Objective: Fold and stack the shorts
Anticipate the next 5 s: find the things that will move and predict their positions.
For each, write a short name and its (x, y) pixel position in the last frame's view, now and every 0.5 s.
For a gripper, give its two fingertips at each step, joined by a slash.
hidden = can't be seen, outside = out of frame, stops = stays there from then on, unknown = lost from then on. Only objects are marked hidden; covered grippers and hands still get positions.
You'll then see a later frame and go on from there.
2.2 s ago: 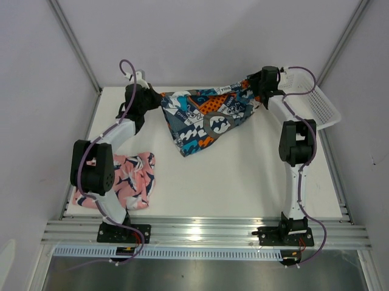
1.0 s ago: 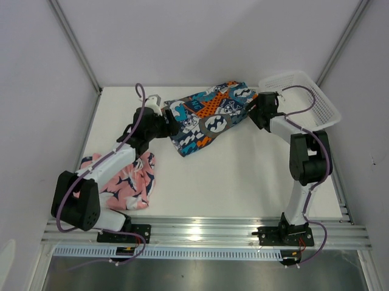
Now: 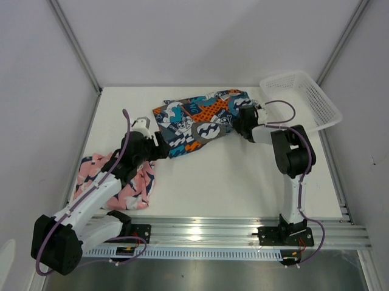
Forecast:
blue and orange patterned shorts: (199, 119) (202, 137) (202, 145) (202, 145) (202, 146) (204, 146) (206, 150) stops
robot's left gripper: (155, 148)/(170, 146) (160, 151)/(174, 151) (175, 150)/(189, 152) (210, 151)/(219, 155) (218, 168)/(224, 170) (216, 161)/(223, 163) (216, 150)/(223, 153) (221, 139)/(231, 142) (232, 141)/(245, 151) (240, 138)/(247, 154) (246, 139)/(251, 156)
robot's right gripper: (234, 124)/(234, 124) (209, 162)/(226, 172) (245, 137)/(261, 146) (250, 136)/(262, 142) (245, 136)/(252, 139) (249, 135)/(249, 135) (253, 150)/(253, 150) (251, 153)/(262, 161) (265, 158)/(272, 165) (267, 165)/(273, 172) (264, 163)/(265, 164)

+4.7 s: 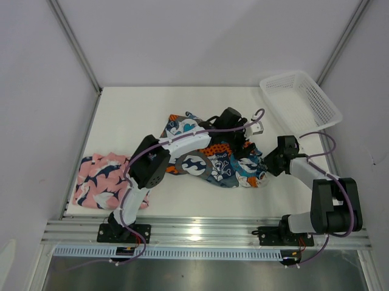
blue and orange patterned shorts: (208, 154) (206, 151) (204, 149) (203, 148) (202, 147) stops
robot's left gripper: (244, 140)/(249, 157) (245, 140)/(250, 154) (249, 145)/(249, 145) (247, 148)/(247, 148) (245, 141)/(247, 153) (248, 138)/(249, 151) (253, 131)/(253, 144) (249, 139)/(248, 152) (252, 137)/(251, 148) (252, 146)/(252, 146) (248, 148)/(248, 148)
robot's right gripper: (263, 163)/(268, 169) (264, 160)/(264, 160) (264, 157)/(264, 157) (264, 154)/(264, 154) (263, 153)/(263, 153) (263, 153)/(263, 153) (263, 153)/(263, 153) (262, 152)/(262, 152) (261, 150)/(261, 150) stops

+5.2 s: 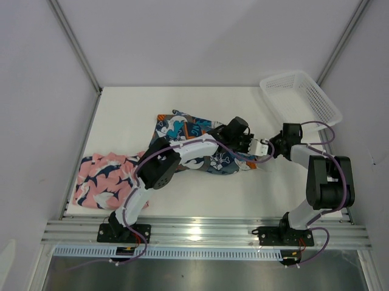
robot's left gripper: (250, 146)/(250, 146) (254, 145)/(254, 145) (258, 144)/(258, 144) (257, 143)/(257, 143) (257, 143)/(257, 143) (258, 141)/(258, 141) (257, 141)/(257, 141) (257, 124)/(256, 142) (252, 113)/(255, 131) (247, 133)/(247, 133) (246, 151)/(246, 151)
robot's right gripper: (261, 147)/(261, 147) (260, 146)/(260, 146) (254, 142)/(254, 143) (261, 131)/(268, 142) (265, 155)/(266, 156) (254, 155)/(254, 155) (250, 160)/(250, 160) (258, 150)/(263, 155) (259, 149)/(264, 154) (257, 148)/(261, 153) (253, 149)/(254, 150)

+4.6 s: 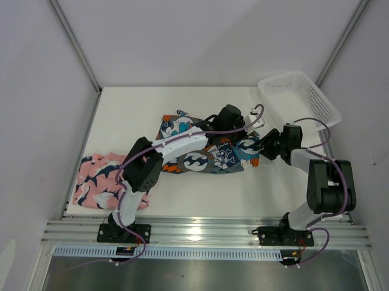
blue and orange patterned shorts: (204, 145) (202, 145) (201, 145) (198, 147) (197, 148) (196, 148) (198, 148) (219, 147) (222, 147) (225, 147) (221, 148)
robot's left gripper: (247, 138)/(247, 138) (244, 152)/(244, 152) (240, 157)/(240, 157) (233, 163)/(233, 163) (232, 164)/(232, 164) (231, 166)/(231, 166) (233, 168)/(233, 168) (234, 153)/(234, 153) (225, 163)/(225, 163) (235, 165)/(235, 165) (224, 145)/(224, 145)
robot's right gripper: (254, 144)/(260, 151) (252, 149)/(253, 149) (255, 152)/(261, 156) (244, 160)/(253, 169) (235, 158)/(243, 168) (236, 154)/(241, 160) (241, 157)/(241, 157) (269, 154)/(269, 154) (272, 150)/(272, 150) (269, 137)/(269, 137) (261, 128)/(261, 128)

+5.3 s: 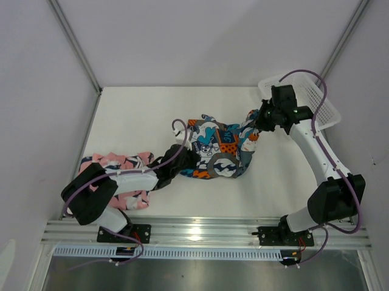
blue and orange patterned shorts: (219, 148) (213, 148) (207, 148) (202, 150) (198, 152) (197, 151) (198, 150) (198, 149) (198, 148) stops
robot's left gripper: (199, 156)/(199, 156) (178, 165)/(178, 165) (180, 168)/(180, 168) (179, 168)/(179, 168) (176, 172)/(176, 172) (173, 171)/(173, 171) (182, 152)/(182, 152) (192, 152)/(192, 152) (188, 160)/(188, 160) stops
robot's right gripper: (252, 125)/(252, 125) (240, 119)/(240, 119) (215, 129)/(215, 129) (192, 137)/(192, 137) (181, 150)/(188, 149) (176, 138)/(185, 139) (189, 134)/(198, 135) (198, 142)/(207, 143) (195, 138)/(195, 138) (181, 130)/(184, 132) (185, 121)/(192, 126)

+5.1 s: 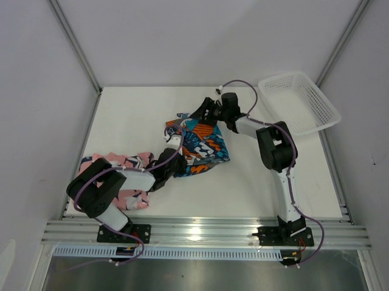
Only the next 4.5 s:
blue and orange patterned shorts: (198, 145) (198, 145) (198, 145) (201, 152) (196, 162) (192, 165) (192, 165) (192, 165) (193, 164) (197, 165)
robot's left gripper: (186, 161)/(186, 161) (185, 159)/(185, 159) (185, 157)/(185, 157) (184, 161)/(184, 161) (177, 163)/(177, 163) (157, 162)/(176, 160) (160, 165)/(177, 163) (159, 167)/(176, 165) (156, 167)/(174, 165) (163, 162)/(180, 160)
robot's right gripper: (190, 117)/(198, 121) (205, 113)/(215, 114) (205, 121)/(211, 123) (227, 135)/(227, 135) (212, 182)/(227, 186) (225, 165)/(241, 169) (216, 160)/(230, 163) (207, 162)/(218, 162) (217, 162)/(218, 162) (222, 164)/(223, 164)

